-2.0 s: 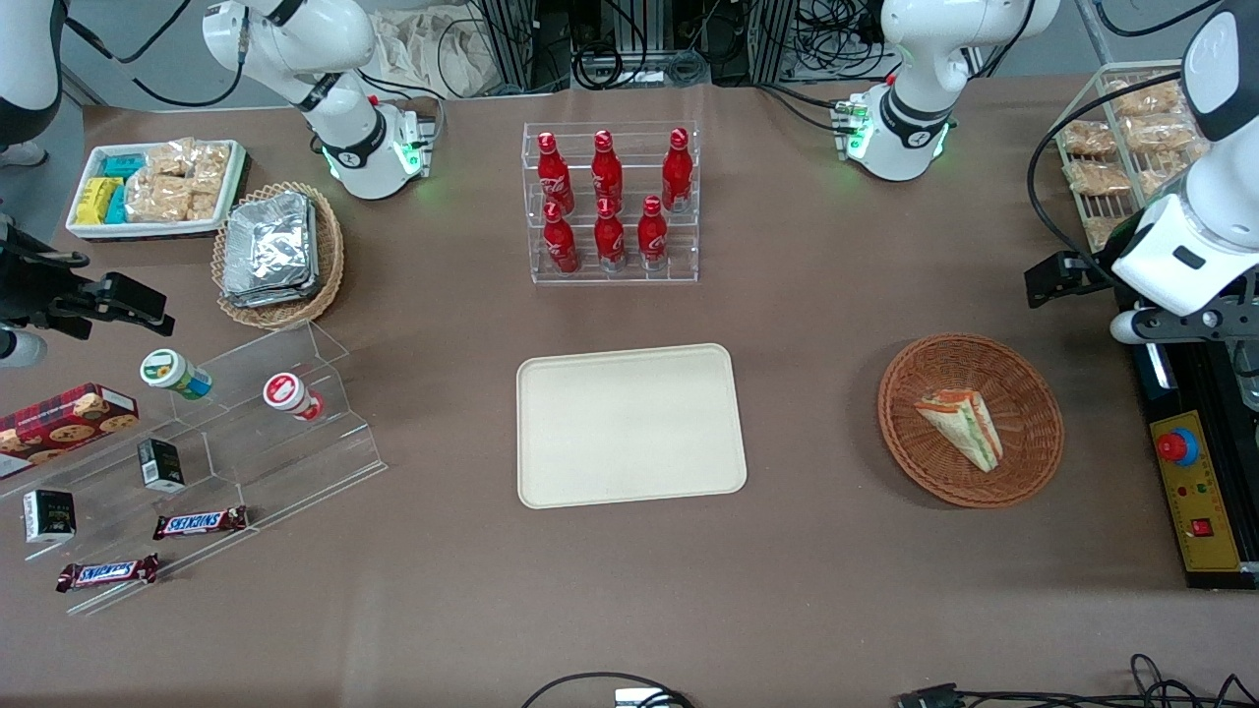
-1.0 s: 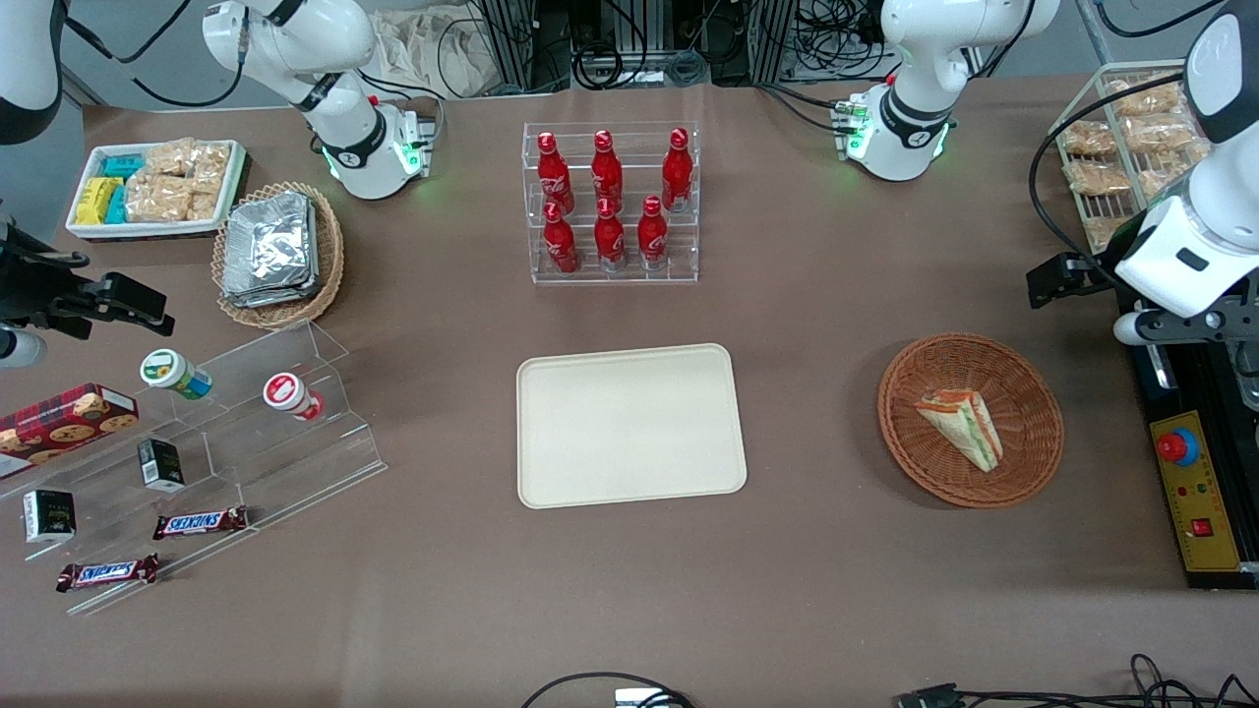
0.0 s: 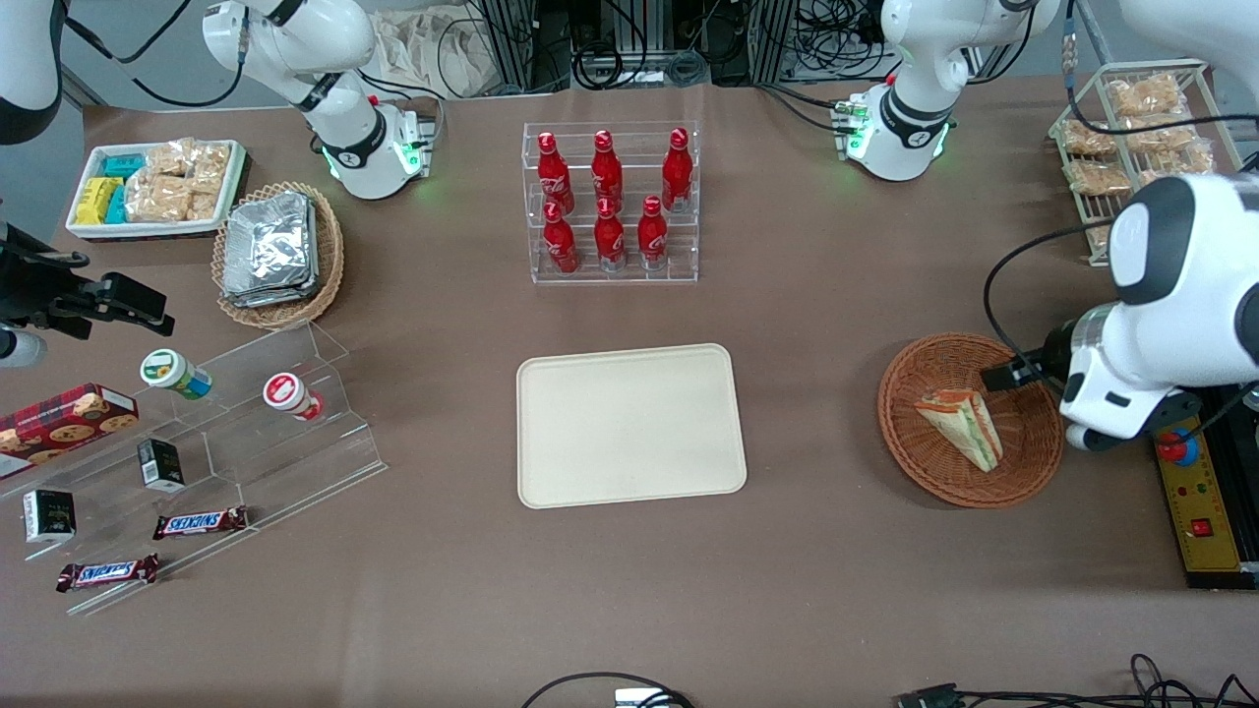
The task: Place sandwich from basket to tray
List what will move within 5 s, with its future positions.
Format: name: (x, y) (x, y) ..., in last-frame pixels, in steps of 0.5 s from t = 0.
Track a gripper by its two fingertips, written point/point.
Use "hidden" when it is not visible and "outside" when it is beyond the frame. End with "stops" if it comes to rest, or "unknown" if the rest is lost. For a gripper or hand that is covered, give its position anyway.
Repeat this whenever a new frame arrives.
wrapped triangular sandwich: (962, 425) (962, 425) (962, 425) (962, 425) (962, 425) (962, 425) (962, 417) (963, 391) (955, 366) (881, 357) (815, 365)
gripper: (989, 373)/(1051, 349) (984, 407)/(1039, 382) (964, 425)/(1016, 401) (962, 434)/(1010, 409) (946, 437)/(991, 412) (935, 434)/(975, 411) (944, 430)/(966, 417) (966, 406)/(991, 393) (934, 369)/(964, 362) (858, 355)/(889, 353) (794, 363)/(824, 365)

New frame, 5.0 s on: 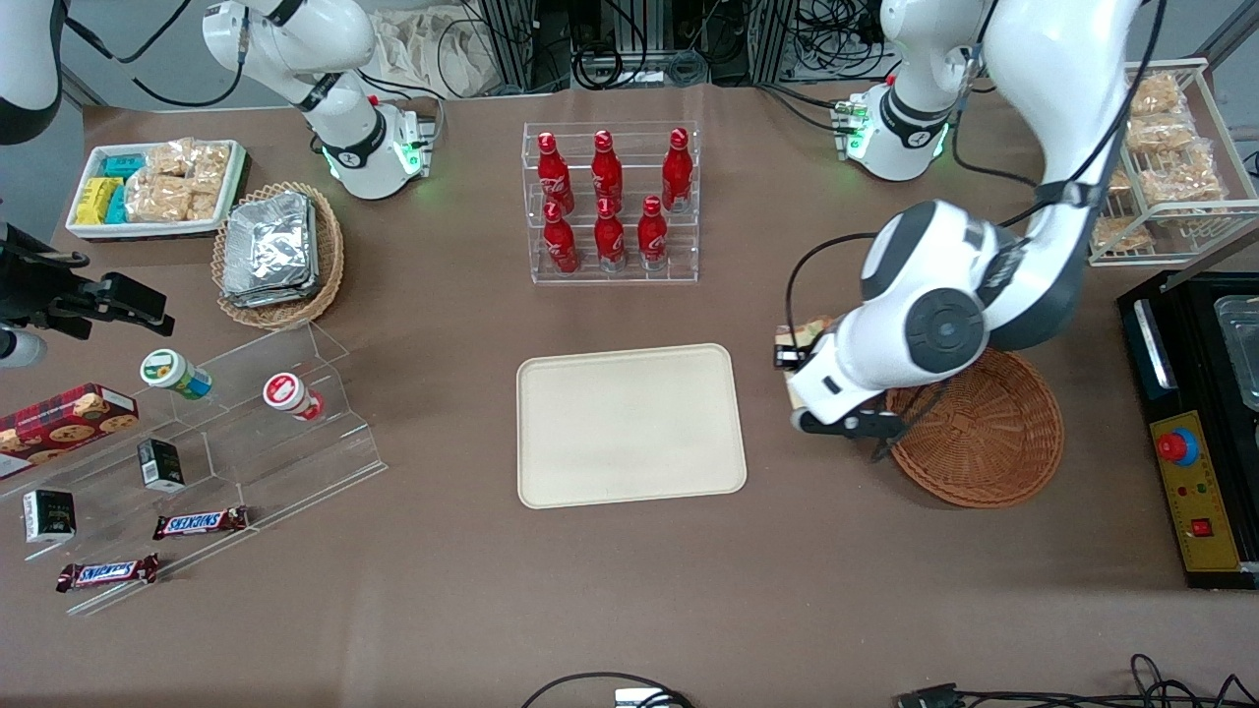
wrapped triangular sandwich: (809, 366) (773, 379) (738, 391) (714, 402) (709, 409) (704, 415) stops
gripper: (787, 365)/(817, 367) (741, 385)/(769, 388) (701, 393)/(727, 395) (695, 398)/(721, 400) (686, 399)/(720, 401) (681, 407)/(727, 410) (730, 431)/(788, 431) (882, 367)/(951, 363) (1000, 306)/(1079, 297) (1019, 294)/(1098, 287) (1023, 277)/(1101, 272)

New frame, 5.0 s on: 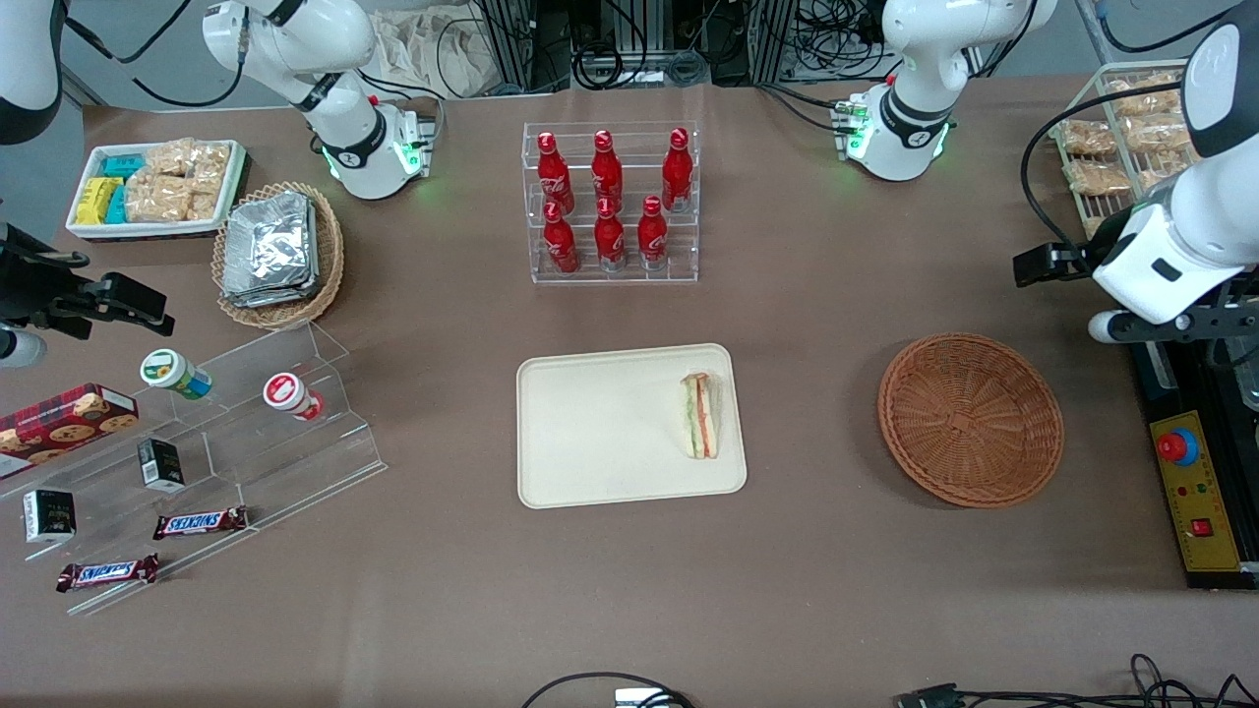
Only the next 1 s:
gripper: (1022, 278)/(1101, 274) (1040, 291)/(1122, 294) (1030, 293)/(1112, 299)

